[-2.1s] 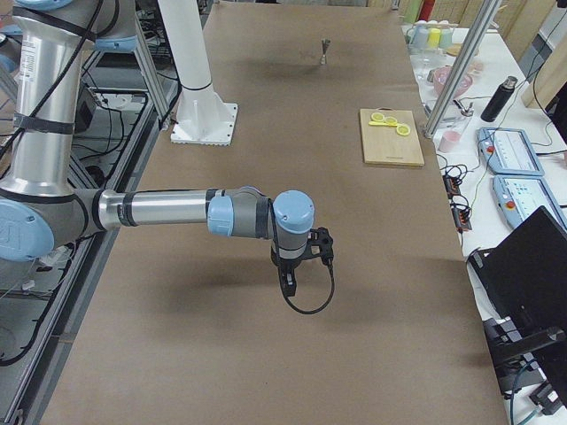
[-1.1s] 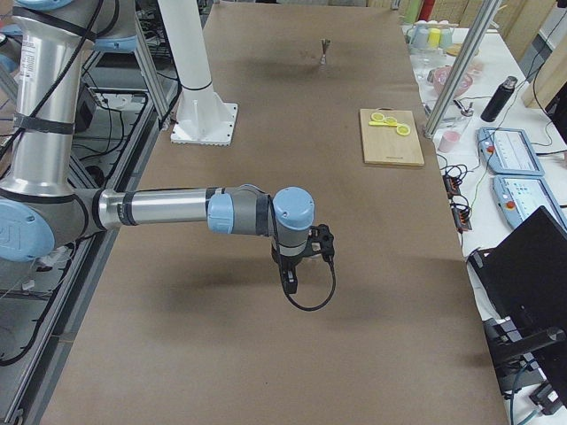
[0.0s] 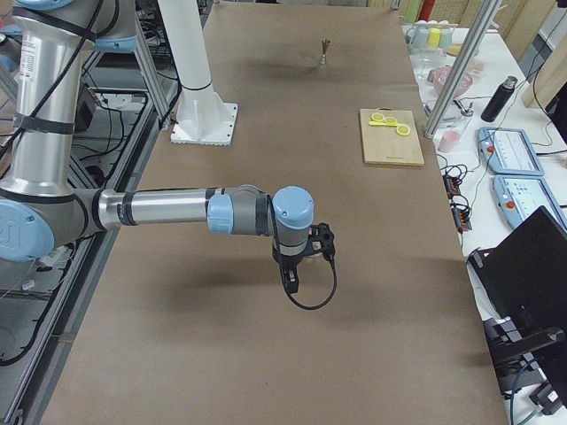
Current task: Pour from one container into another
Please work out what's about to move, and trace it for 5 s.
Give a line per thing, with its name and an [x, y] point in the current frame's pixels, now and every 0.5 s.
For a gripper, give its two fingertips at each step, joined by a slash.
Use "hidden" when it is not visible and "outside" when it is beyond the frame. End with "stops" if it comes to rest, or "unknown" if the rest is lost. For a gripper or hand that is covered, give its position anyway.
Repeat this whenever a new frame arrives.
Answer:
robot's left gripper: outside outside outside outside outside outside/[323, 6] [316, 18]/[322, 23] [315, 22]/[318, 27] [317, 24]/[318, 30] [320, 24]/[321, 33] [318, 33]/[319, 42]
robot's right gripper: [284, 258]/[289, 288] [283, 259]/[289, 289] [284, 260]/[289, 290] [293, 259]/[300, 288] [312, 242]/[316, 270] [322, 206]/[324, 231] [317, 201]/[320, 225] [309, 231]/[310, 258] [307, 227]/[306, 254] [306, 221]/[306, 244] [306, 223]/[308, 242]

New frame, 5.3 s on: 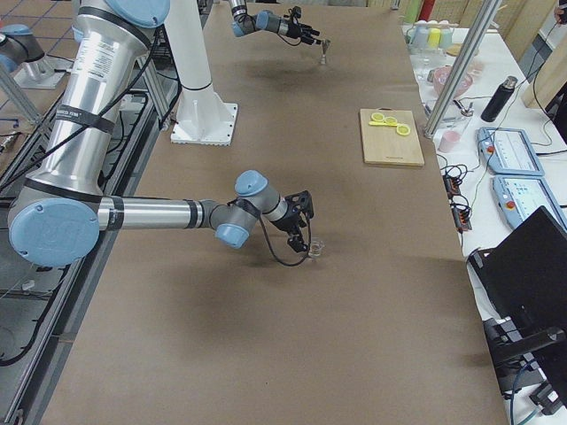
robot's left gripper: [318, 36]/[319, 44] [318, 39]/[320, 47] [320, 41]/[322, 49] [322, 41]/[325, 49] [325, 42]/[328, 50] [328, 45]/[332, 53] stops
robot's right gripper: [306, 230]/[308, 250] [304, 244]/[308, 267] [309, 236]/[314, 258] [310, 237]/[316, 258] [312, 238]/[319, 258] [315, 241]/[321, 259] [317, 243]/[322, 258] [320, 241]/[324, 253] stops

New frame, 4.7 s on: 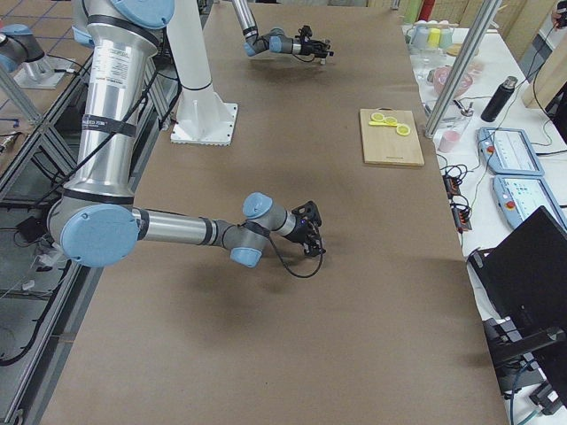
small clear glass cup: [315, 248] [315, 241] [315, 233] [311, 213] [308, 205] [307, 203] [306, 201] [305, 200] [302, 191] [301, 175] [303, 156]
steel jigger: [324, 51] [324, 51] [324, 51] [324, 51] [324, 51] [324, 51] [324, 51] [324, 54] [323, 63] [319, 74] [314, 87]
robot's left gripper: [328, 48]/[332, 55] [327, 49]/[330, 55] [327, 50]/[330, 55] [327, 52]/[329, 55] [327, 52]/[328, 55] [327, 53]/[328, 55] [327, 53]/[328, 55] [327, 56]/[328, 58] [326, 64]/[326, 67] [323, 78]/[322, 81] [315, 93]/[313, 96]
robot's right gripper: [321, 241]/[324, 253] [322, 237]/[325, 249] [322, 224]/[326, 236] [316, 204]/[323, 214] [310, 198]/[317, 207] [309, 196]/[317, 205] [309, 196]/[317, 205] [308, 195]/[317, 204] [303, 187]/[312, 195] [302, 163]/[313, 168] [301, 148]/[312, 152]

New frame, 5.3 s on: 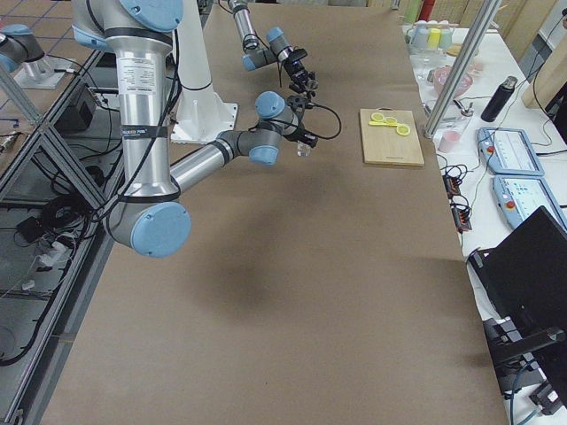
small clear glass cup: [304, 146] [304, 138] [305, 129] [306, 121] [300, 117] [295, 116] [292, 116] [290, 118] stops
steel jigger: [311, 93] hidden hidden hidden hidden hidden [294, 120] stops
robot's left gripper: [313, 98]/[310, 100] [307, 104]/[303, 106] [301, 115]/[297, 116] [302, 121]/[297, 122] [302, 127]/[298, 128] [299, 130]/[294, 130] [295, 131]/[290, 131] stops
robot's right gripper: [302, 144]/[313, 147] [304, 139]/[316, 141] [309, 131]/[322, 131] [302, 122]/[315, 123] [294, 116]/[307, 119] [290, 117]/[302, 120] [286, 116]/[298, 121] [282, 118]/[294, 123] stops

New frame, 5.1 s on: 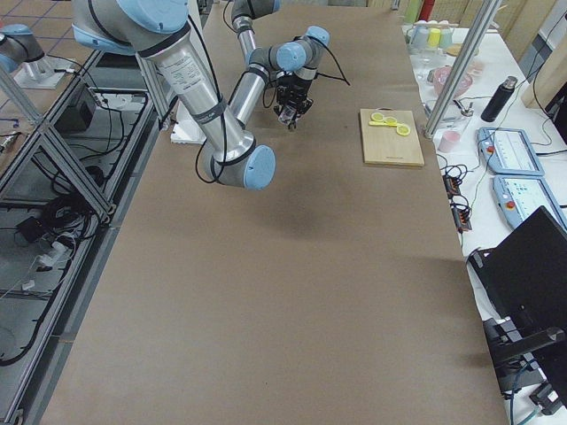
small clear glass cup: [287, 114] [288, 114] [289, 113] [289, 113] [292, 114] [296, 115] [302, 120] [310, 144] [319, 167] [323, 196] [325, 226]
steel jigger: [292, 120] [292, 120] [292, 120] [292, 120] [292, 120] [292, 120] [292, 118] [292, 109] [292, 101] [290, 83] [286, 62]
robot's left gripper: [293, 130]/[289, 131] [293, 130]/[289, 131] [293, 130]/[288, 131] [293, 130]/[288, 131] [293, 130]/[288, 130] [293, 129]/[288, 130] [293, 129]/[289, 129] [294, 123]/[290, 124] [295, 112]/[290, 112] [294, 94]/[289, 95] [288, 71]/[283, 72]
robot's right gripper: [282, 115]/[293, 121] [283, 116]/[294, 121] [283, 115]/[295, 121] [283, 115]/[295, 121] [284, 114]/[295, 119] [287, 114]/[299, 118] [297, 120]/[309, 124] [310, 136]/[323, 141] [319, 164]/[332, 170] [321, 191]/[333, 198] [326, 219]/[337, 228]

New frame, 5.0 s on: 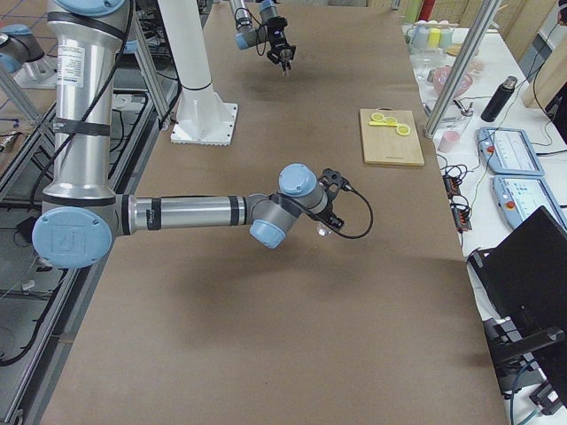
small clear glass cup: [325, 226] [324, 238] [323, 250] [319, 255] [316, 259] stops
steel jigger: [286, 63] [286, 50] [286, 38] [293, 33] [301, 29] [309, 27] [313, 27] [318, 28] [322, 29] [329, 35] [337, 41]
robot's left gripper: [288, 71]/[284, 72] [284, 54]/[280, 55] [288, 45]/[285, 46] [293, 40]/[290, 42] [305, 33]/[303, 35] [313, 31]/[311, 34] [317, 30]/[316, 34] [319, 31]/[320, 33] [324, 32]/[325, 34] [329, 35]/[331, 37] [337, 42]/[339, 44]
robot's right gripper: [326, 218]/[337, 227] [325, 234]/[337, 243] [323, 240]/[334, 250] [319, 247]/[329, 257] [316, 251]/[326, 261] [314, 253]/[324, 263] [314, 253]/[324, 263] [309, 251]/[325, 265] [306, 250]/[324, 267] [295, 256]/[313, 274] [283, 267]/[300, 288]

